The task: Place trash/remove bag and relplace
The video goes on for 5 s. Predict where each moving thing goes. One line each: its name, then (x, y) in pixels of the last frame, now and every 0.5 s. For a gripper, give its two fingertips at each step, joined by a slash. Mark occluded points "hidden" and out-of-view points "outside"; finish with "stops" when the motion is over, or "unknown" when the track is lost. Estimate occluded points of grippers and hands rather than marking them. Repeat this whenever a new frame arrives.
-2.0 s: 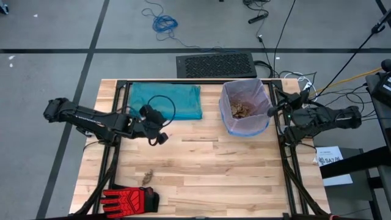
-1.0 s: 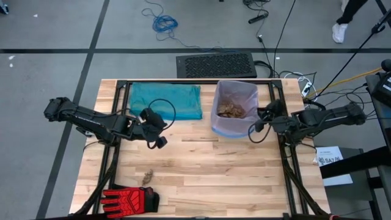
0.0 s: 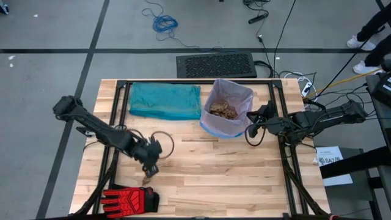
crumpled brown paper scrap: (147, 178) hidden hidden hidden (150, 178) (166, 168) (206, 119) (220, 98) (224, 104) (222, 109) (221, 110)
robot's left gripper: (155, 163)/(155, 163) (146, 174)/(146, 174) (145, 175)/(146, 178) (147, 171)/(148, 176) (151, 167)/(151, 168) (176, 145)/(176, 145) (212, 109)/(212, 109) (220, 95)/(220, 95) (223, 99)/(224, 104) (214, 100)/(214, 101) (188, 108)/(188, 108)

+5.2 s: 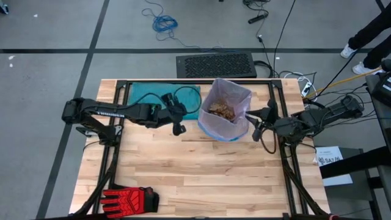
crumpled brown paper scrap: (221, 110) (221, 110) (219, 114) (212, 123) (206, 133) (205, 140) (204, 146) (203, 148) stops
small brown trash bin: (224, 111) (224, 111) (221, 115) (214, 124) (207, 133) (206, 141) (205, 146) (204, 148) stops
lavender trash bag with blue drawstring: (225, 110) (224, 110) (221, 113) (215, 123) (208, 133) (207, 141) (206, 146) (205, 148) stops
robot's left gripper: (184, 109)/(184, 109) (191, 102)/(191, 102) (188, 97)/(188, 97) (190, 104)/(190, 104) (190, 120)/(190, 120) (187, 127)/(187, 127) (181, 132)/(181, 132) stops
robot's right gripper: (245, 115)/(246, 112) (259, 93)/(261, 92) (258, 87)/(258, 87) (241, 94)/(241, 94) (229, 123)/(229, 123) (228, 131)/(228, 131) (226, 117)/(227, 116) (213, 125)/(214, 122) (209, 123)/(209, 123) (217, 116)/(217, 116) (221, 117)/(221, 115)

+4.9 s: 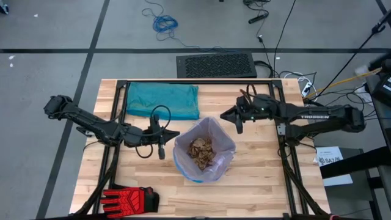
crumpled brown paper scrap: (202, 150) (202, 150) (198, 155) (198, 157) (197, 157) (197, 157) (196, 157) (197, 156) (199, 155) stops
lavender trash bag with blue drawstring: (204, 150) (204, 150) (201, 155) (200, 154) (200, 153) (200, 156) (196, 158) (197, 155) (200, 153) stops
robot's left gripper: (180, 134)/(180, 134) (179, 134)/(179, 134) (179, 135)/(179, 135) (179, 135)/(179, 135) (180, 133)/(180, 133) (182, 132)/(182, 136) (184, 132)/(184, 138) (193, 136)/(193, 142) (196, 135)/(196, 137) (195, 130)/(195, 130) (193, 119)/(193, 119)
robot's right gripper: (220, 117)/(220, 116) (212, 124)/(213, 121) (204, 133)/(204, 133) (207, 123)/(207, 123) (212, 122)/(212, 122) (209, 140)/(209, 140) (199, 149)/(199, 149) (197, 149)/(197, 149) (198, 149)/(198, 149) (199, 147)/(198, 147) (207, 142)/(205, 133)

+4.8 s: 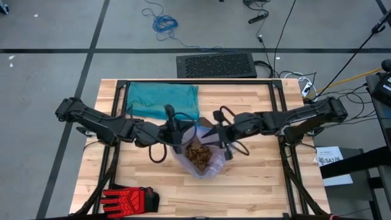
robot's left gripper: (195, 122)/(195, 122) (191, 118)/(191, 118) (190, 116)/(190, 116) (188, 113)/(188, 113) (182, 103)/(183, 104) (190, 114)/(191, 120) (195, 109)/(195, 115) (196, 109)/(197, 115) (198, 110)/(198, 111) (198, 110)/(198, 110) (193, 110)/(193, 110)
robot's right gripper: (203, 144)/(202, 139) (214, 131)/(214, 121) (221, 136)/(220, 126) (217, 130)/(217, 130) (214, 134)/(214, 134) (217, 137)/(217, 137) (216, 136)/(216, 136) (216, 137)/(216, 137) (216, 137)/(216, 137) (215, 128)/(216, 124) (214, 122)/(217, 110)

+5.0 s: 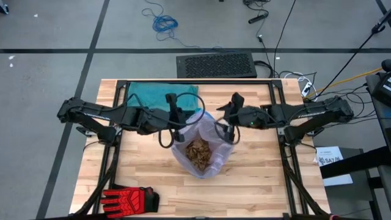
small brown trash bin: (201, 149) (200, 150) (198, 154) (197, 156) (197, 156) (197, 156) (197, 156) (197, 156) (197, 156) (197, 156) (194, 150)
lavender trash bag with blue drawstring: (202, 145) (200, 148) (198, 153) (197, 156) (196, 160) (196, 160) (196, 159) (197, 156) (197, 153) (197, 153) (194, 149)
robot's left gripper: (193, 110)/(193, 110) (190, 106)/(190, 106) (185, 104)/(185, 104) (187, 114)/(188, 115) (190, 130)/(188, 139) (193, 131)/(191, 140) (193, 133)/(193, 133) (189, 124)/(189, 124) (185, 117)/(185, 117) stops
robot's right gripper: (214, 122)/(217, 110) (207, 123)/(208, 116) (200, 128)/(200, 127) (203, 138)/(203, 138) (203, 141)/(203, 141) (203, 141)/(203, 141) (203, 141)/(203, 141) (207, 139)/(207, 134) (217, 149)/(216, 139) (222, 173)/(220, 165) (216, 159)/(216, 153)

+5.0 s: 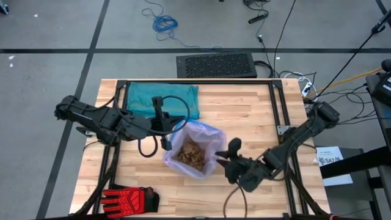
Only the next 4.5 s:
lavender trash bag with blue drawstring: (194, 149) (194, 145) (194, 144) (194, 144) (192, 142) stops
robot's left gripper: (184, 117)/(184, 117) (184, 117)/(184, 117) (184, 117)/(184, 117) (184, 116)/(184, 116) (184, 115)/(184, 115) (184, 115)/(184, 115) (184, 115)/(184, 115) (186, 118)/(186, 118) (190, 130)/(190, 134) (196, 129)/(196, 140)
robot's right gripper: (216, 159)/(216, 153) (223, 146)/(224, 140) (222, 173)/(222, 165) (212, 169)/(211, 164) (208, 160)/(208, 160) (211, 160)/(211, 160) (216, 147)/(216, 147) (203, 128)/(203, 128) (200, 124)/(200, 124) (200, 126)/(200, 126)

